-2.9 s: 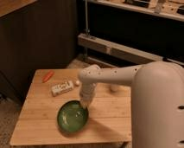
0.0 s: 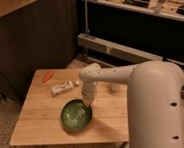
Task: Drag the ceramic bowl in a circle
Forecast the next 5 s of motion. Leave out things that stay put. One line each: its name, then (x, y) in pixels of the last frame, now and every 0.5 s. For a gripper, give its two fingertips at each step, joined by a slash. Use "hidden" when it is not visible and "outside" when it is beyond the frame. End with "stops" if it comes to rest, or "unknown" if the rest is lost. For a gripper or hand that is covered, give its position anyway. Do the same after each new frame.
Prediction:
green ceramic bowl: (76, 116) (81, 120) (85, 124) (89, 128) (93, 132) (93, 131) (91, 129) (89, 127) (87, 125) (85, 123) (83, 121)
robot's right gripper: (85, 105)/(89, 103) (84, 95)/(87, 93) (95, 96)/(99, 94) (110, 104)/(114, 102) (105, 122)/(110, 118) (98, 122)/(99, 121) (87, 120)/(88, 119) (81, 117)/(82, 116) (77, 113)/(78, 112) (74, 108)/(75, 107) (71, 103)/(72, 102)

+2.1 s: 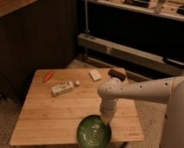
green ceramic bowl: (94, 132) (92, 130) (90, 128) (88, 126) (87, 125) (85, 123) (83, 121) (81, 119) (79, 117) (77, 115) (75, 113)
robot's right gripper: (103, 123)/(108, 119) (95, 121)/(96, 120) (85, 120)/(86, 119) (79, 116)/(80, 115) (76, 112)/(77, 111) (73, 107)/(74, 106) (70, 103)/(71, 102) (74, 100)/(75, 99) (77, 99)/(78, 98) (81, 98)/(81, 97) (83, 99)/(83, 99)

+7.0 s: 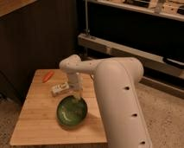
green ceramic bowl: (72, 111) (71, 114) (70, 116) (70, 118) (69, 121) (68, 123) (68, 126) (68, 123) (69, 121) (69, 119) (70, 116)
robot's right gripper: (78, 98)/(79, 97) (80, 96)/(80, 95) (89, 93)/(90, 92) (97, 99)/(98, 98) (91, 112)/(92, 112) (81, 110)/(82, 109) (74, 110)/(75, 109) (73, 104)/(73, 103) (70, 103)/(70, 102) (72, 102)/(73, 102) (72, 100)/(72, 100)

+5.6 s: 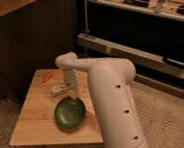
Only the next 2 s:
green ceramic bowl: (70, 113) (72, 111) (76, 110) (86, 109) (93, 110)
robot's right gripper: (74, 99)/(75, 98) (76, 96)/(77, 96) (79, 95)/(80, 94) (93, 95)/(93, 94) (102, 98)/(103, 97)

